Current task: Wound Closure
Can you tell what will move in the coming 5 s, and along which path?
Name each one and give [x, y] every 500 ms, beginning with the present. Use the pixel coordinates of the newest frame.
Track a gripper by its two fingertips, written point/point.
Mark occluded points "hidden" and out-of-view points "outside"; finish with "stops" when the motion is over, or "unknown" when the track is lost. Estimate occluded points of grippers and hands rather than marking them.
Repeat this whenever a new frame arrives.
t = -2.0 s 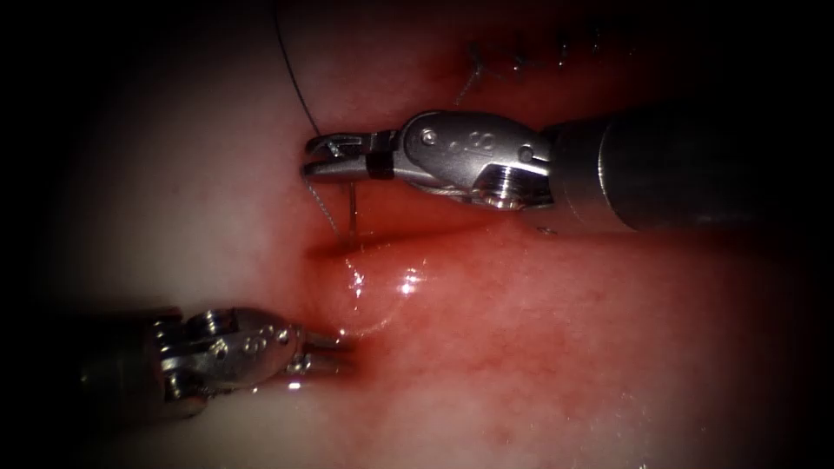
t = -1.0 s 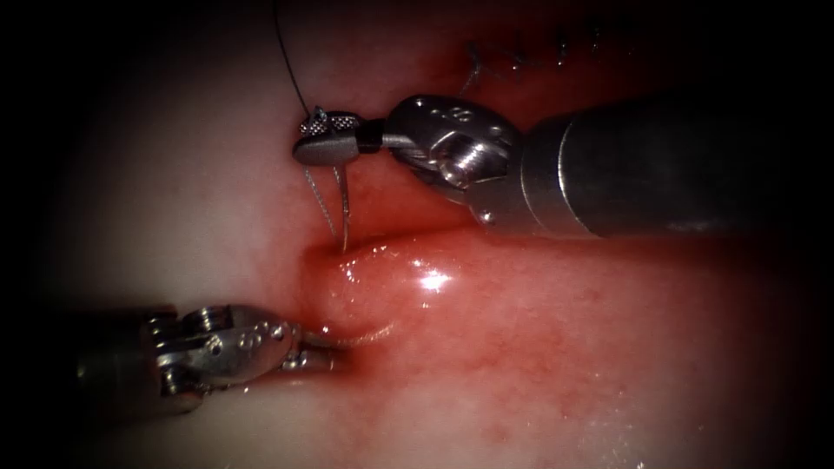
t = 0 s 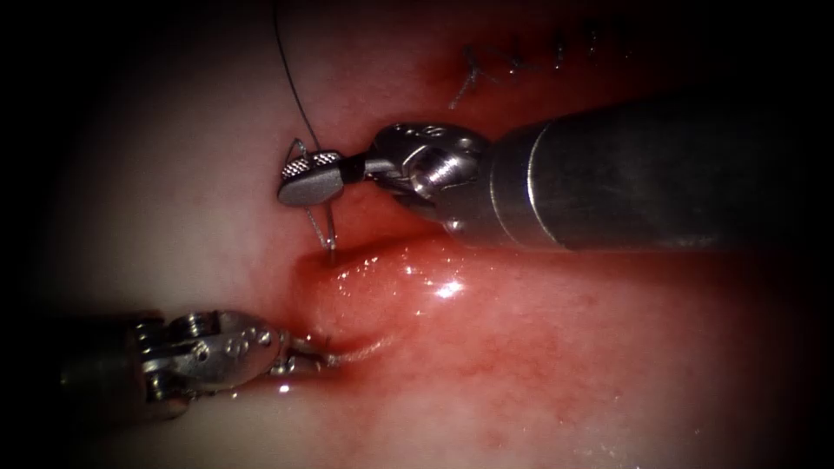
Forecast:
curved metal suture needle: [328, 234] [321, 253] [333, 259] [346, 265] [352, 252] [353, 244] [356, 239] [346, 265] [317, 304] [295, 350] [250, 367]
dark suture thread: [311, 146] [310, 154] [312, 157] [313, 160] [313, 163] [313, 163] [314, 166] [311, 182] [309, 193] [321, 207] [318, 186]
left gripper: [338, 356]/[335, 371] [328, 360]/[325, 375] [318, 351]/[315, 367] [308, 342]/[306, 359] [310, 312]/[309, 348] [339, 291]/[339, 344] [368, 291]/[367, 321] [368, 304]/[365, 328] [358, 340]/[352, 364] [331, 378]/[326, 401] [266, 407]/[259, 440]
right gripper: [283, 171]/[278, 195] [271, 201]/[266, 228] [302, 203]/[298, 240] [333, 206]/[330, 253] [393, 183]/[395, 234] [413, 172]/[415, 224] [413, 174]/[415, 225] [409, 167]/[416, 228] [404, 175]/[412, 241] [377, 200]/[388, 275] [321, 247]/[335, 319]

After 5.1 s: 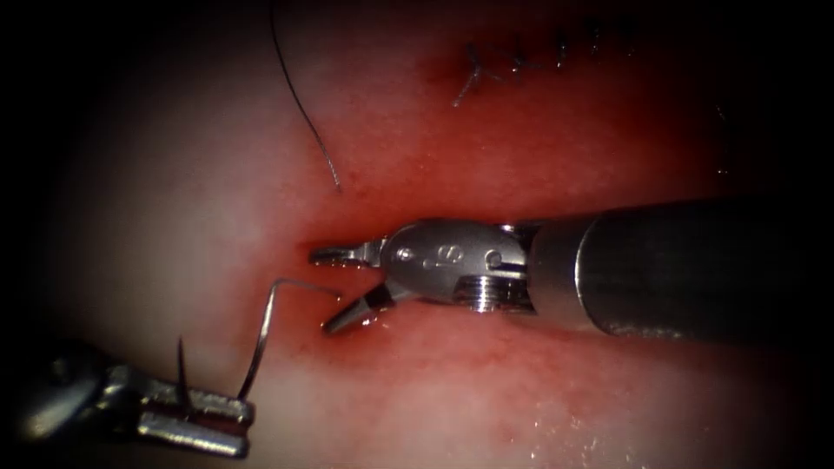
curved metal suture needle: [241, 370] [213, 371] [184, 371] [159, 361] [141, 337] [140, 312] [151, 310] [140, 307] [125, 289] stops
dark suture thread: [318, 182] [314, 215] [311, 248] [286, 230] [275, 178] [276, 174] [290, 233] [286, 219] [276, 172] [277, 186] [277, 199]
left gripper: [253, 413]/[246, 448] [220, 422]/[215, 455] [186, 432]/[184, 462] [154, 431]/[151, 466] [137, 400]/[134, 438] [138, 365]/[137, 402] [159, 356]/[158, 391] [149, 358]/[147, 392] [130, 345]/[127, 378] [131, 343]/[130, 376] [133, 342]/[132, 373]
right gripper: [310, 257]/[325, 328] [308, 318]/[317, 364] [307, 380]/[309, 401] [290, 347]/[303, 418] [316, 270]/[327, 349] [326, 300]/[329, 326] [295, 405]/[297, 422] [290, 392]/[301, 436] [317, 314]/[337, 390] [315, 345]/[327, 394] [313, 376]/[317, 398]

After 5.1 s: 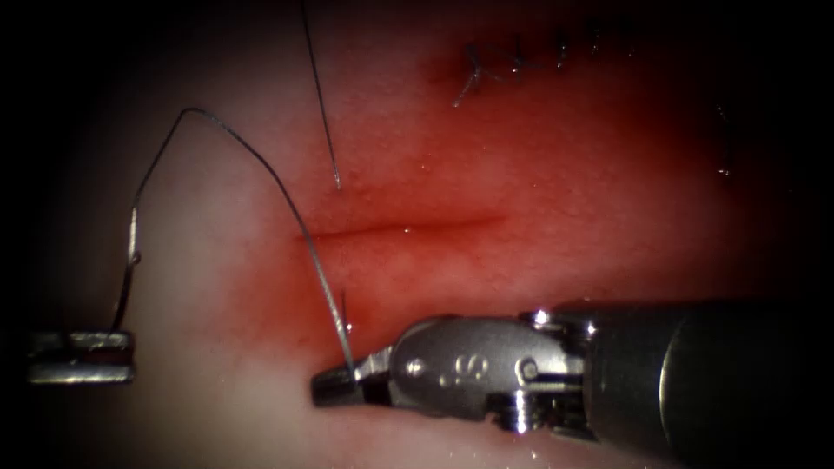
curved metal suture needle: [125, 287] [62, 287] hidden hidden [21, 221] [64, 236] [72, 241] [62, 232] [68, 234] stops
dark suture thread: [278, 202] [255, 256] [257, 228] [255, 179] [259, 190] [249, 263] [227, 299] [215, 294] [215, 306] [215, 300] [215, 331]
left gripper: [133, 341]/[133, 373] [58, 346]/[58, 378] outside outside [55, 245]/[57, 268] [101, 276]/[106, 301] [110, 284]/[114, 308] [100, 271]/[104, 295] [110, 274]/[115, 298] stops
right gripper: [313, 382]/[315, 399] [242, 424]/[270, 456] [274, 332]/[299, 423] [322, 269]/[339, 352] [339, 292]/[343, 322] [315, 379]/[317, 395] outside [329, 310]/[347, 399] [328, 250]/[341, 331] [326, 305]/[327, 320] outside

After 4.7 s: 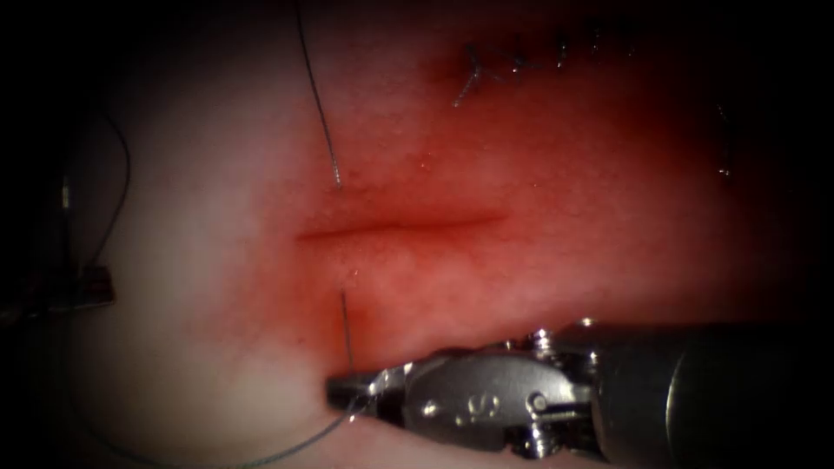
dark suture thread: [215, 319] [215, 339] [219, 339] [232, 339] [232, 339] [232, 341] [232, 343] [232, 345] [232, 345] [236, 348] [246, 351]
right gripper: [327, 384]/[328, 401] outside [325, 387]/[345, 467] [336, 275]/[353, 360] [345, 288]/[348, 305] [354, 307]/[365, 348] [363, 325]/[382, 392] [371, 344]/[399, 435] [328, 274]/[348, 351] [339, 338]/[345, 366] outside

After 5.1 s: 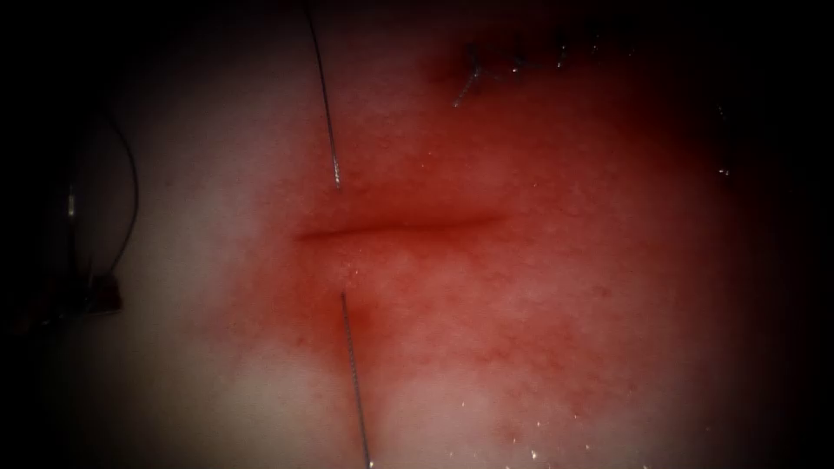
dark suture thread: [248, 352] [271, 352] [276, 352] [271, 353] [258, 354] [268, 354] [304, 354] [323, 356] [326, 357] [294, 351] [267, 345]
right gripper: outside [357, 354]/[396, 442] [315, 267]/[347, 343] [347, 371]/[362, 411] outside [364, 419]/[404, 467] [325, 300]/[360, 367] [336, 308]/[355, 353] [356, 347]/[361, 365] outside outside

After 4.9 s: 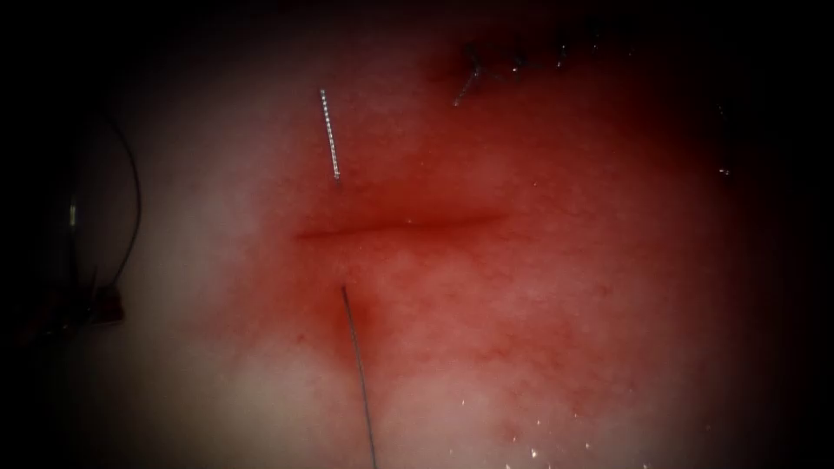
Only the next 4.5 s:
curved metal suture needle: [76, 251] [78, 252] [79, 253] [79, 254] [79, 254] [84, 243] [103, 244] [86, 235] [116, 290] [138, 320]
left gripper: [119, 292]/[124, 317] [122, 291]/[127, 316] [123, 292]/[128, 317] [124, 294]/[130, 319] [125, 294]/[130, 319] [129, 281]/[134, 305] [122, 238]/[141, 315] outside outside [94, 201]/[125, 305]
right gripper: outside [432, 304]/[452, 377] [387, 220]/[382, 281] [342, 137]/[312, 186] [315, 116]/[297, 138] [293, 98]/[291, 106] [281, 76]/[274, 91] [334, 44]/[311, 76] [364, 28]/[331, 76] [373, 36]/[345, 102]

